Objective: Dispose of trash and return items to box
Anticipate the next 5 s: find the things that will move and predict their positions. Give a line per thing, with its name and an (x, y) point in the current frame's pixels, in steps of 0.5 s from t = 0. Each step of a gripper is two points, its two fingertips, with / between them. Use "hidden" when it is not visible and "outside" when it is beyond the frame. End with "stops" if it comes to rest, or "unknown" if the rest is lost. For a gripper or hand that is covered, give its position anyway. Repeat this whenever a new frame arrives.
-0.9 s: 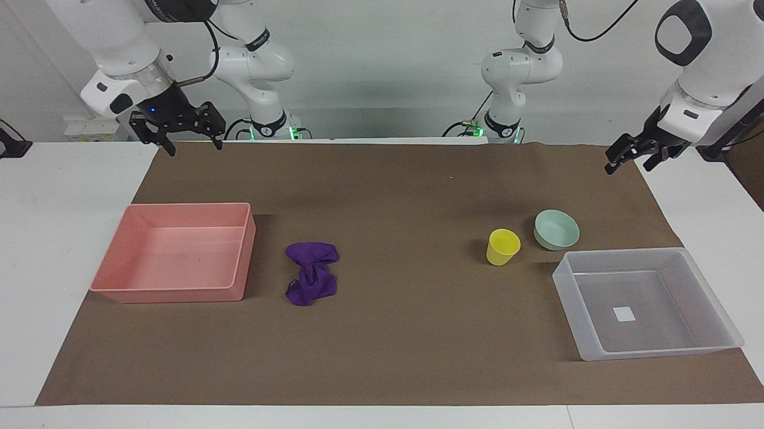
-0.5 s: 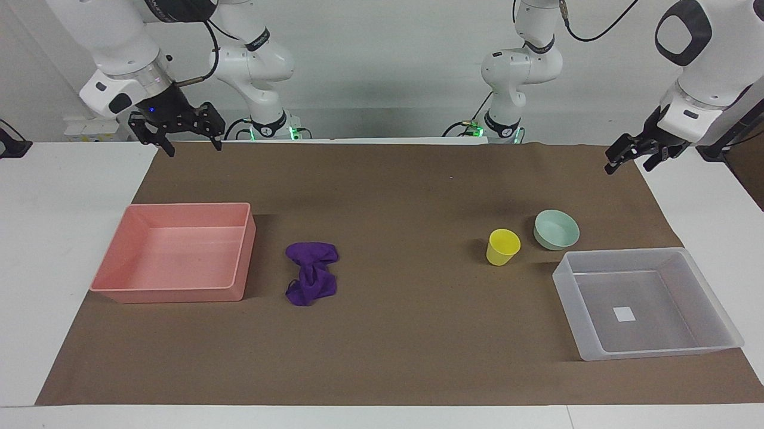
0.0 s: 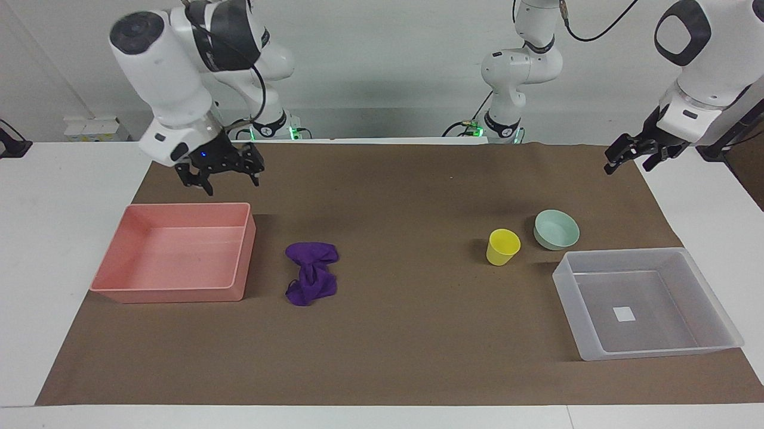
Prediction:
purple cloth: (312, 273) (312, 273) (311, 274) (309, 275) (283, 246) (201, 224) (210, 243) (216, 255) stops
pale green bowl: (556, 229) (556, 229) (556, 229) (556, 229) (548, 223) (549, 224) (595, 216) (636, 278) (622, 308) stops
robot's left gripper: (611, 171)/(646, 167) (567, 183)/(601, 180) (554, 208)/(583, 203) (546, 220)/(571, 213) (556, 225)/(561, 224) (563, 224)/(564, 224) (610, 212)/(612, 212) (655, 272)/(656, 272) (637, 299)/(640, 297) (629, 270)/(657, 260) (537, 242)/(569, 234)
robot's right gripper: (213, 192)/(255, 183) (278, 265)/(314, 254) (296, 281)/(324, 271) (307, 275)/(310, 274) (272, 239)/(275, 239) (196, 222)/(198, 221) (203, 243)/(205, 242) (197, 247)/(217, 244) (185, 215)/(224, 209) (177, 167)/(218, 161) (178, 150)/(220, 144)

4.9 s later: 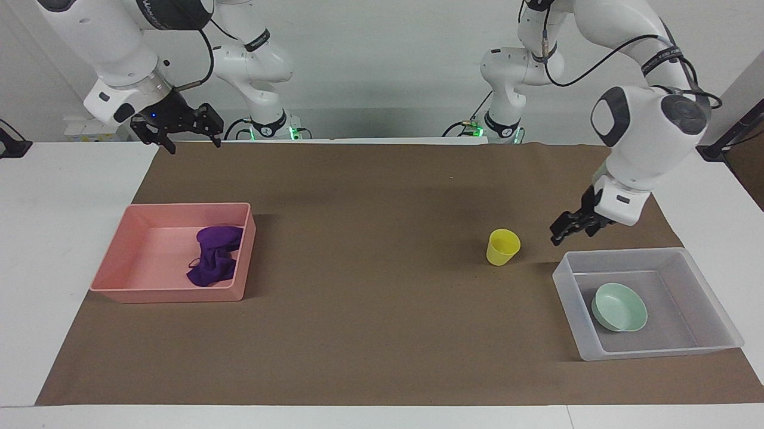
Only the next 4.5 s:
yellow cup: (503, 247) (503, 247) (505, 247) (506, 247) (515, 244) (573, 245) (644, 275) (637, 298) (633, 307) (633, 307)
robot's left gripper: (550, 242)/(581, 234) (515, 242)/(544, 235) (512, 245)/(529, 241) (519, 245)/(520, 245) (523, 244)/(525, 244) (585, 236)/(586, 236) (661, 262)/(662, 261) (652, 292)/(653, 291) (636, 298)/(648, 288) (613, 224)/(641, 211)

